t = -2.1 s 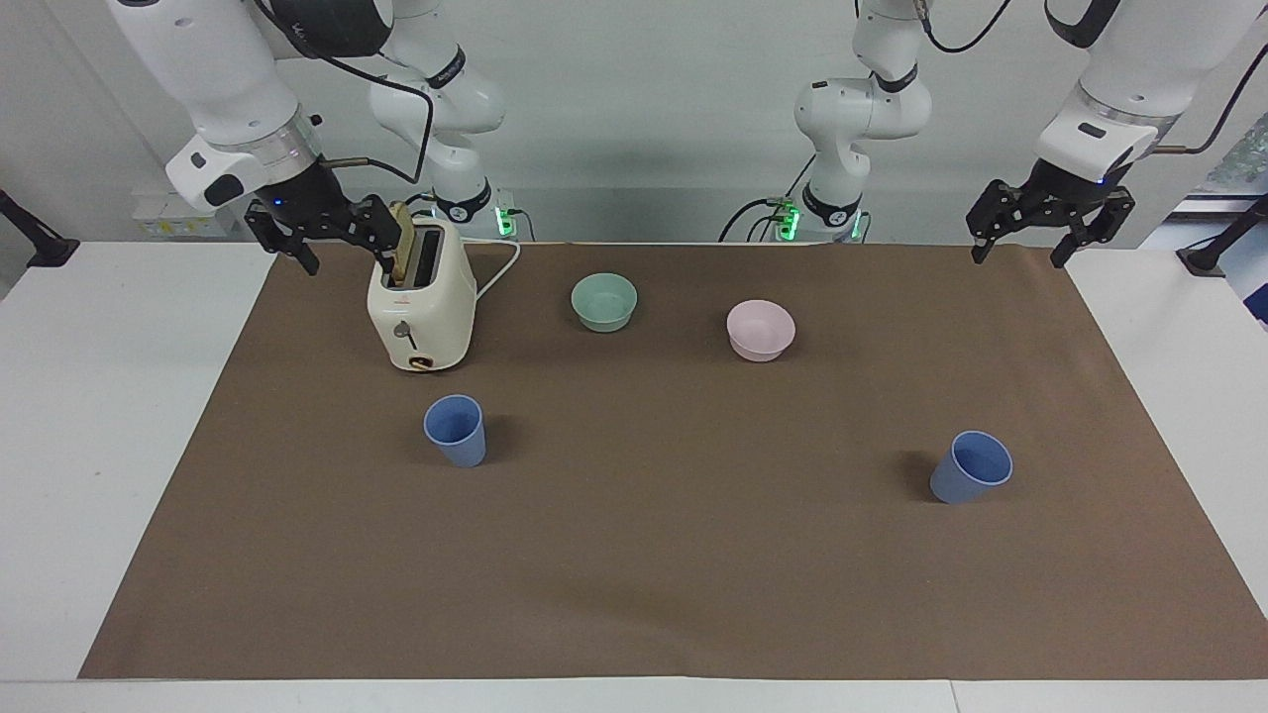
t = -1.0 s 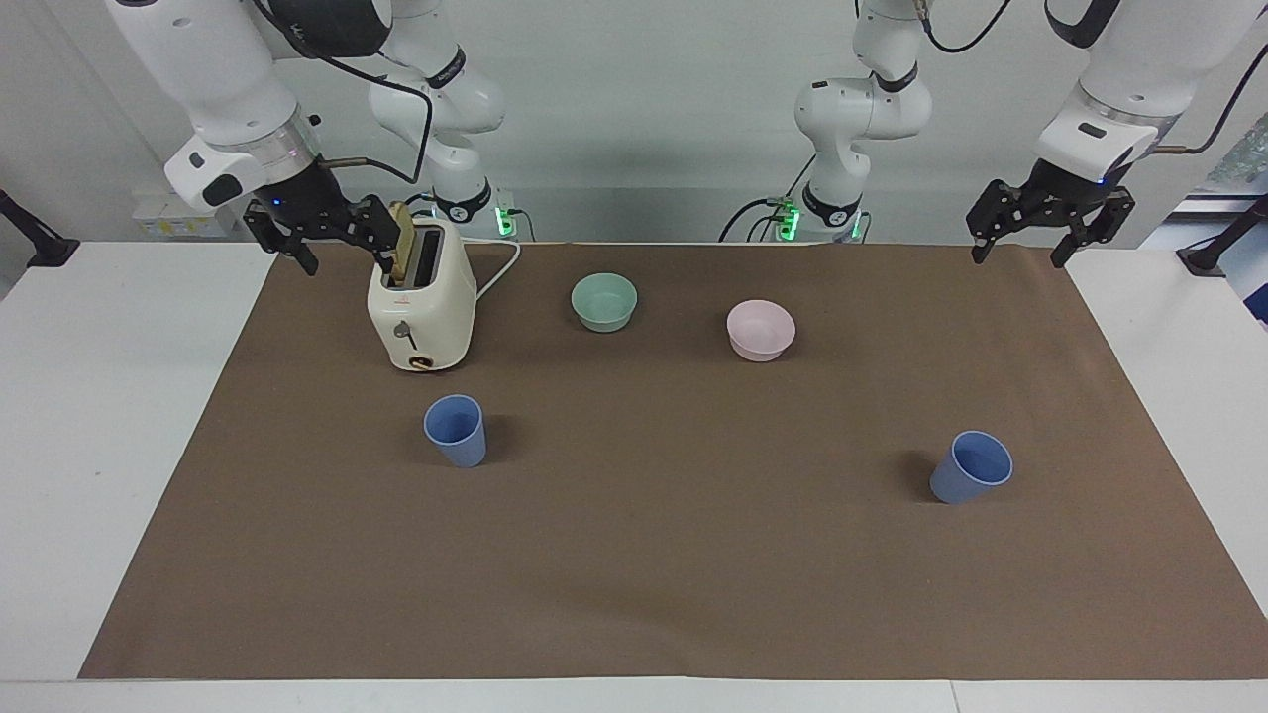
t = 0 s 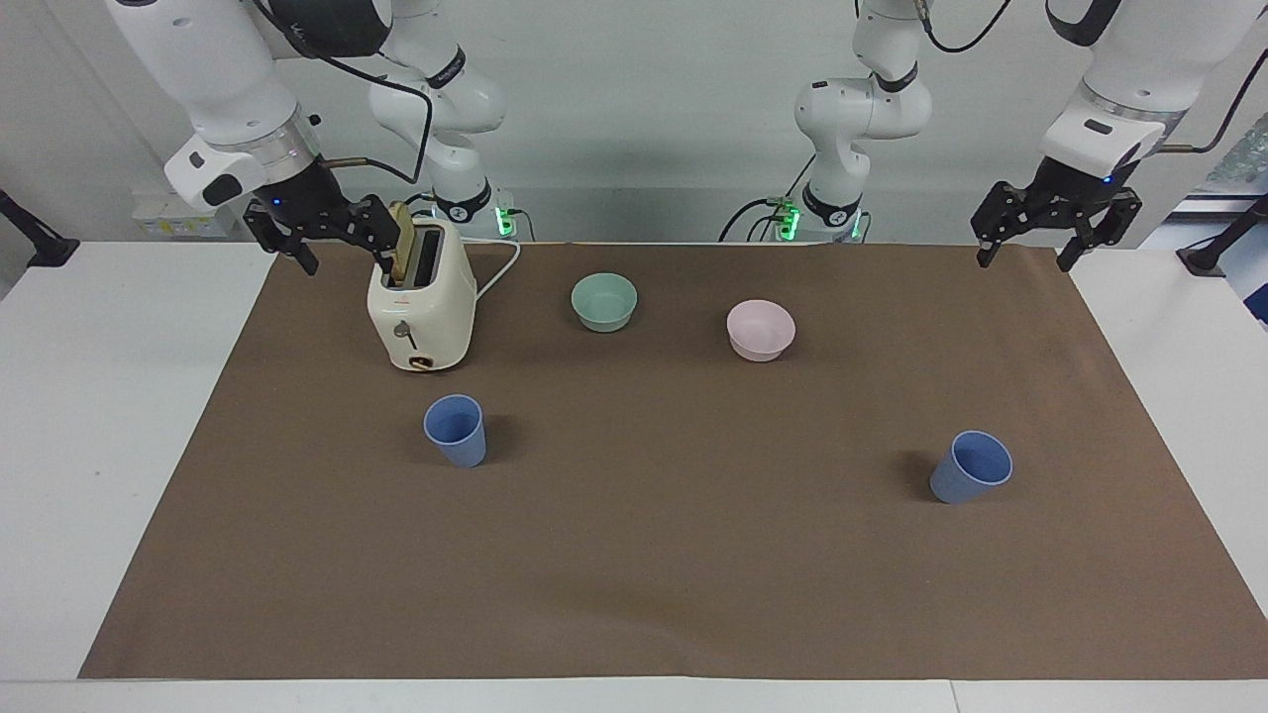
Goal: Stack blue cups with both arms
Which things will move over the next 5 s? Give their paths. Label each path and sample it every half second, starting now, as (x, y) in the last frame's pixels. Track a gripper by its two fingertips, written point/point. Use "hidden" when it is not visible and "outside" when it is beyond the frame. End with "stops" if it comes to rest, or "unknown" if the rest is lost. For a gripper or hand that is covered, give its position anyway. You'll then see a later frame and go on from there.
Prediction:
blue cup: (971, 467) (971, 467) (971, 467) (971, 467) (971, 467) (960, 461) (908, 443) (767, 406) (688, 386) stops
robot's left gripper: (988, 262)/(1063, 265) (994, 268)/(1070, 271) (1010, 310)/(1086, 313) (1011, 402)/(1082, 406) (985, 458)/(1047, 463) (990, 468)/(1003, 470) (948, 445)/(951, 445) (783, 407)/(785, 407) (698, 386)/(707, 388) (697, 375)/(751, 383) (841, 340)/(902, 350)
robot's right gripper: (316, 270)/(386, 268) (316, 270)/(386, 268) (316, 270)/(386, 268) (316, 270)/(386, 268) (316, 270)/(386, 268) (316, 270)/(386, 268) (316, 270)/(386, 269) (317, 271)/(387, 270) (318, 271)/(387, 270) (316, 277)/(386, 276) (322, 319)/(388, 319)

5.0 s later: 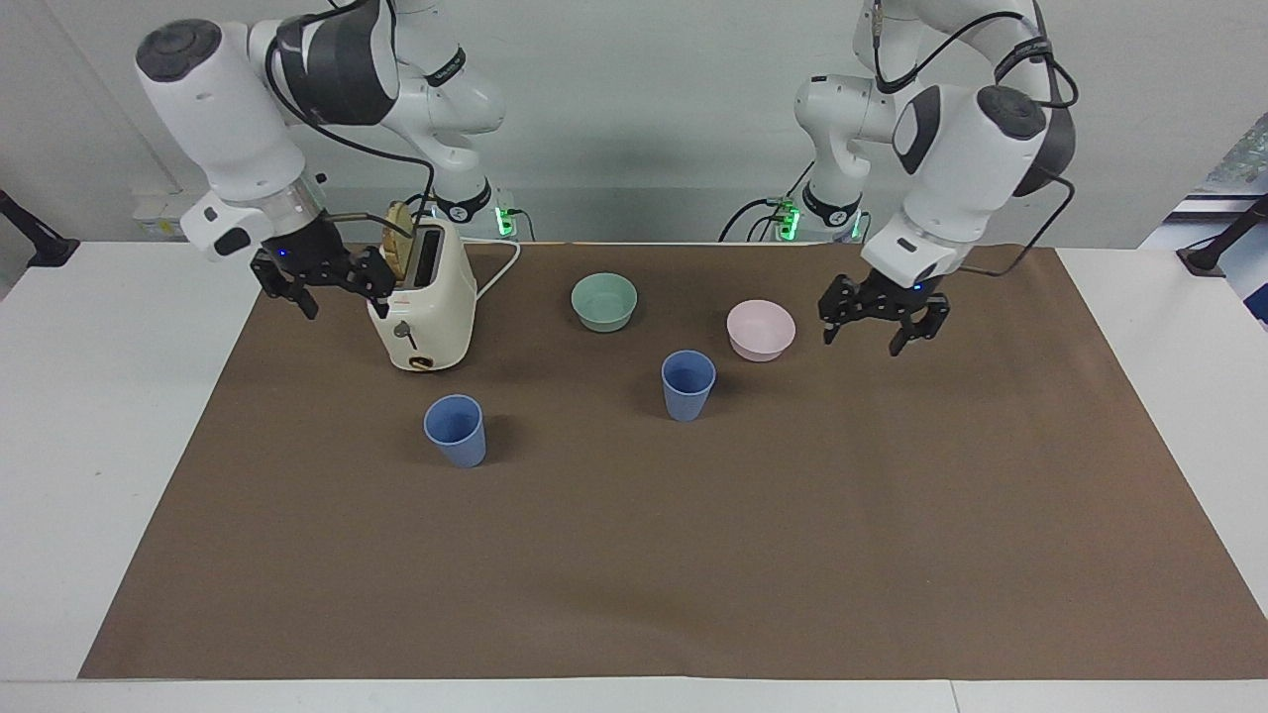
blue cup: (456, 430) (456, 430) (456, 430) (454, 430) (450, 427) (461, 413) (497, 396) (654, 351) (693, 335) (689, 348) (686, 367)
robot's left gripper: (831, 342)/(891, 352) (966, 304)/(1034, 308) (993, 266)/(1064, 270) stops
robot's right gripper: (317, 314)/(383, 314) (374, 396)/(434, 393) (386, 426)/(443, 426) (410, 431)/(432, 431) (425, 431)/(429, 431) (413, 408)/(417, 408) (468, 394)/(472, 394) (620, 349)/(624, 349) (664, 334)/(668, 333) (658, 348)/(662, 347) (644, 352)/(668, 348)

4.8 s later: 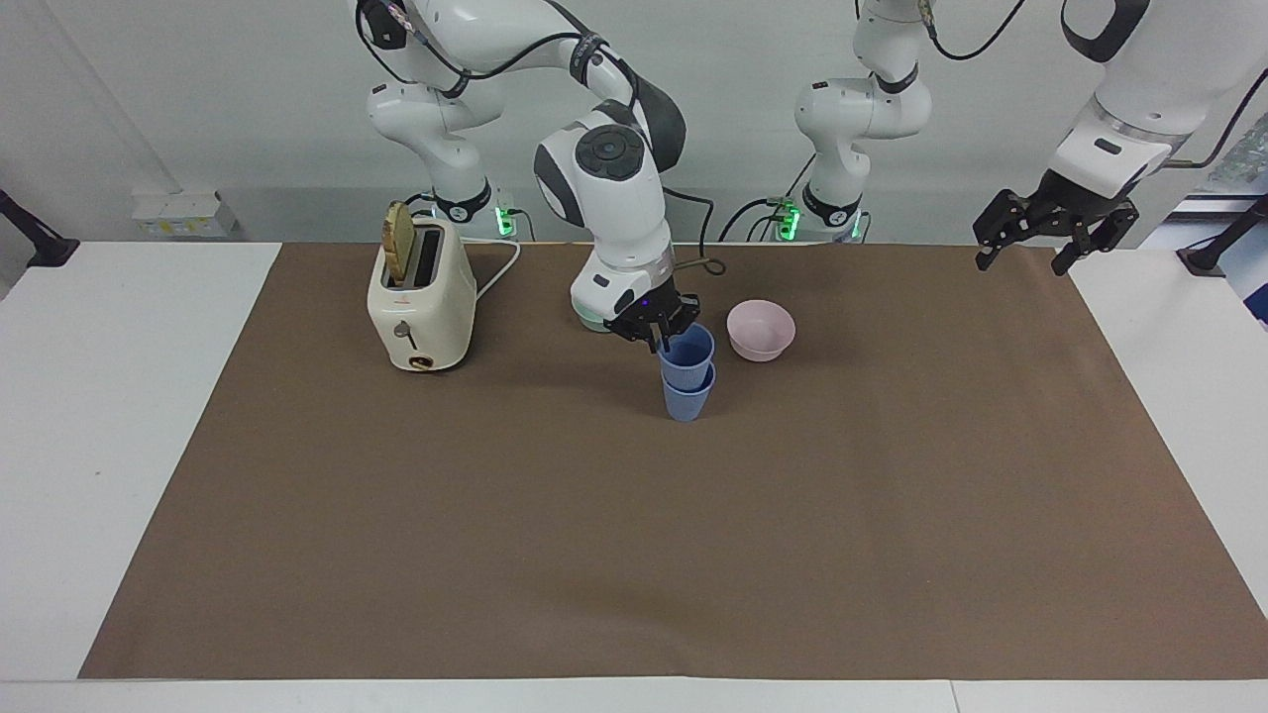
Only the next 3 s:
robot's right gripper: (655, 349)/(663, 348) (614, 352)/(668, 346) (517, 320)/(584, 319) (390, 245)/(461, 246) (292, 249)/(365, 246) stops

